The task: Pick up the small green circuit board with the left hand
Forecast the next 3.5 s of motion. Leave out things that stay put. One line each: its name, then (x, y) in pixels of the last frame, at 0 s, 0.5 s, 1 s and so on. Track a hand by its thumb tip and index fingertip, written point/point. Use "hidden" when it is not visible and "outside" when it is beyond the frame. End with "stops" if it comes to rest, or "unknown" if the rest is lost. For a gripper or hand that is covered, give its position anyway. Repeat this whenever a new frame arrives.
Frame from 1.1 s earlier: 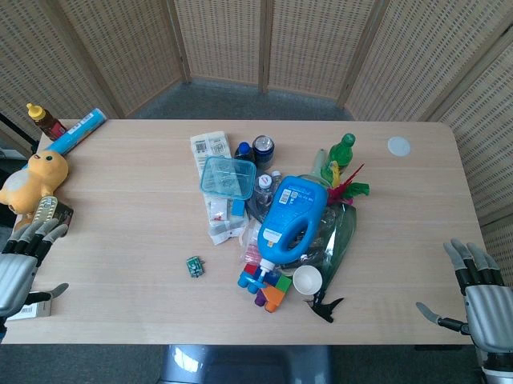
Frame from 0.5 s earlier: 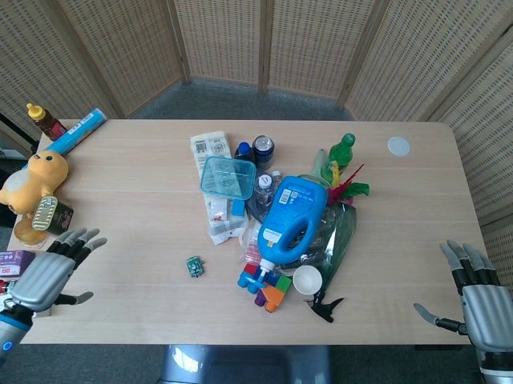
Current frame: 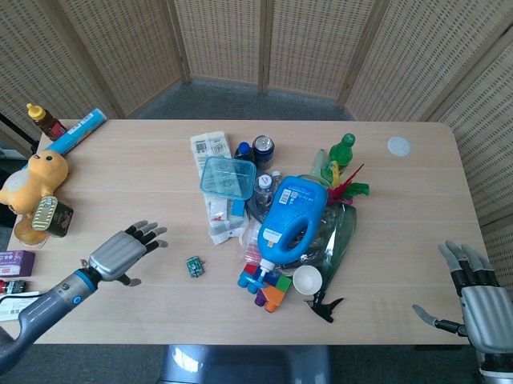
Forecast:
left robot hand: (140, 282)/(167, 244) (167, 281)/(196, 248) (179, 286)/(206, 256) (185, 284)/(208, 257) (189, 281)/(206, 259) (191, 277)/(203, 259) (186, 271)/(194, 264) (181, 246)/(192, 238)
right robot hand: (413, 306)/(439, 245) (418, 304)/(448, 243) (425, 301)/(458, 240) stops

